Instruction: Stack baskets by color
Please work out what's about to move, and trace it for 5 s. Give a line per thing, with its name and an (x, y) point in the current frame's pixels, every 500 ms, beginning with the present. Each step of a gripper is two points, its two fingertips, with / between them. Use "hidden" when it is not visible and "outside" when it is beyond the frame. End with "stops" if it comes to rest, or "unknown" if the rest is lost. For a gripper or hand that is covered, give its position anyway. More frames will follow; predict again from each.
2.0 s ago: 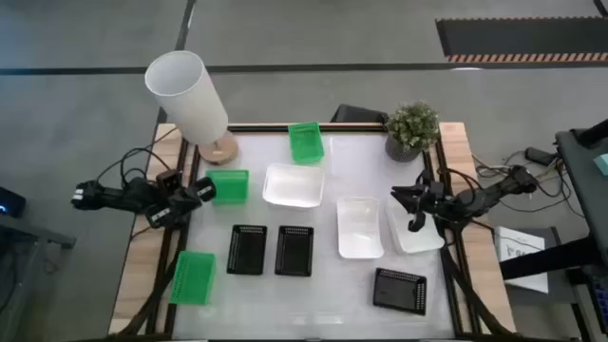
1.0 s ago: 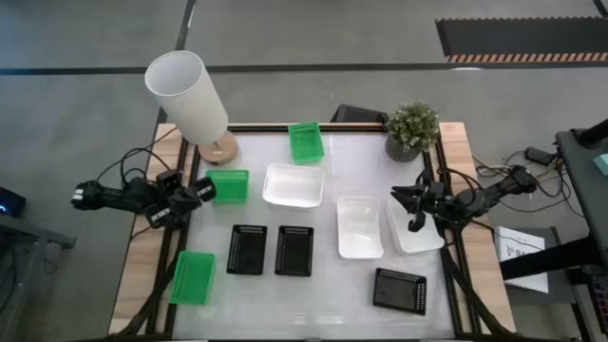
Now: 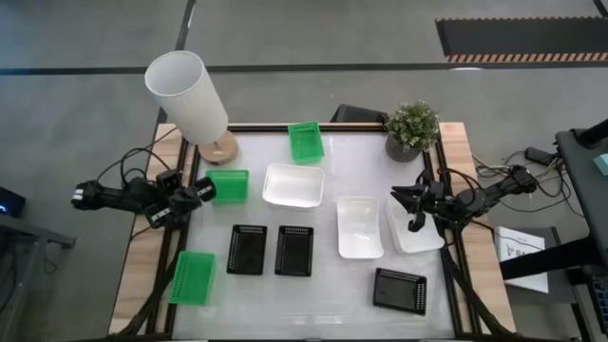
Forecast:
robot's left gripper: (206, 205)/(206, 205) (206, 205)/(206, 205) (206, 205)/(206, 205) (206, 205)/(206, 205) (206, 205)/(206, 205) (205, 204)/(205, 204) (203, 164)/(203, 164) (212, 160)/(212, 160) (269, 166)/(269, 166) (309, 210)/(309, 210) (340, 220)/(340, 220)
robot's right gripper: (390, 192)/(391, 189) (390, 192)/(391, 189) (390, 192)/(391, 189) (393, 190)/(393, 187) (396, 185)/(397, 183) (403, 186)/(403, 182) (410, 186)/(410, 182) stops

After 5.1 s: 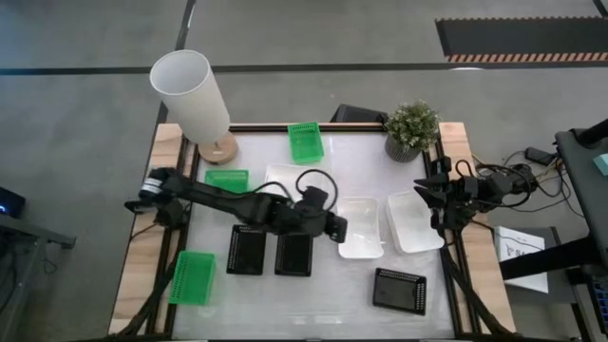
white plastic basket: (360, 227) (360, 227) (360, 227) (360, 227) (356, 227) (336, 228) (315, 228) (297, 220) (286, 177) stops
robot's left gripper: (344, 218)/(344, 218) (347, 217)/(347, 217) (347, 221)/(349, 221) (336, 219)/(346, 222) (334, 216)/(344, 219) (339, 221)/(339, 222) (347, 219)/(347, 219) (301, 186)/(301, 186) (296, 152)/(296, 152) (294, 152)/(294, 152) (297, 158)/(297, 158)

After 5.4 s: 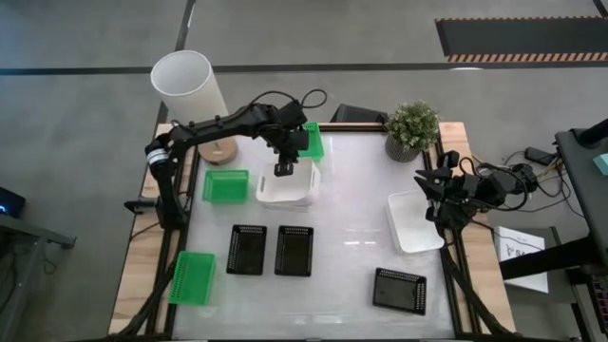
robot's left gripper: (298, 156)/(297, 161) (299, 176)/(298, 184) (291, 195)/(291, 203) (296, 198)/(296, 205) (295, 201)/(295, 201) (291, 194)/(291, 194) (294, 201)/(294, 201) (290, 200)/(290, 200) (276, 204)/(276, 209) (285, 199)/(285, 211) (290, 203)/(290, 203)

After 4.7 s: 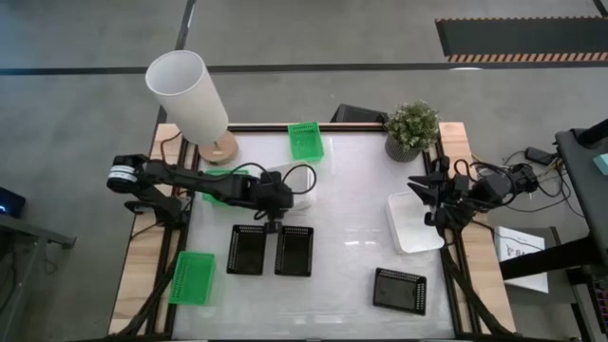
robot's left gripper: (288, 202)/(288, 208) (291, 200)/(291, 200) (283, 204)/(283, 204) (283, 201)/(283, 201) (285, 203)/(285, 203) (285, 205)/(285, 207) (288, 200)/(288, 209) (289, 212)/(290, 222) (288, 202)/(290, 212) (280, 203)/(282, 212) (276, 187)/(279, 196)
robot's right gripper: (404, 185)/(404, 181) (402, 186)/(403, 182) (402, 186)/(402, 182) (400, 188)/(401, 184) (399, 189)/(400, 184) (399, 189)/(400, 185) (399, 189)/(399, 185) (392, 196)/(392, 192) (376, 203)/(376, 200) (358, 218)/(358, 214) (325, 237)/(326, 233)

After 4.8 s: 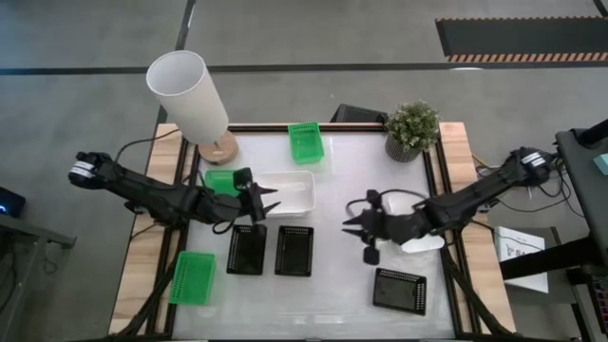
black perforated basket: (295, 251) (295, 251) (295, 251) (295, 251) (296, 246) (307, 250) (344, 260) (389, 273) (406, 286) (405, 286) (402, 288)
robot's right gripper: (339, 229)/(340, 225) (315, 260)/(313, 251) (319, 248)/(311, 241) (312, 254)/(305, 250) (308, 253)/(307, 253) (308, 256)/(308, 256) (344, 290)/(344, 289) (395, 298)/(395, 298) (404, 312)/(404, 311) (401, 308)/(401, 307) (400, 310)/(401, 303)

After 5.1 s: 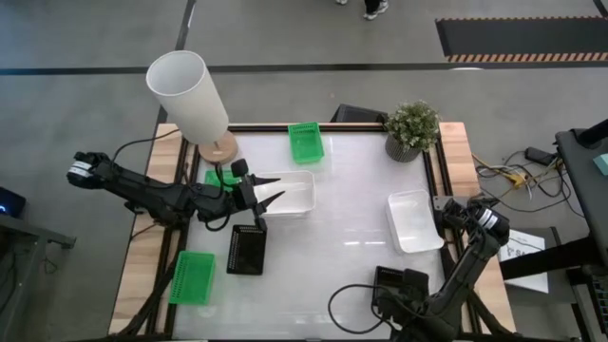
robot's left gripper: (280, 179)/(284, 190) (280, 179)/(284, 190) (280, 180)/(284, 190) (280, 180)/(284, 190) (280, 180)/(284, 190) (272, 195)/(275, 204) (271, 188)/(275, 197) (314, 157)/(318, 166) (321, 155)/(321, 163) (319, 150)/(320, 157) (320, 150)/(322, 158)
robot's right gripper: (398, 310)/(400, 303) (393, 310)/(393, 310) (392, 310)/(393, 308) (390, 312)/(392, 302) (368, 288)/(369, 282) (370, 268)/(370, 266) (370, 246)/(370, 245) (376, 237)/(376, 236) stops

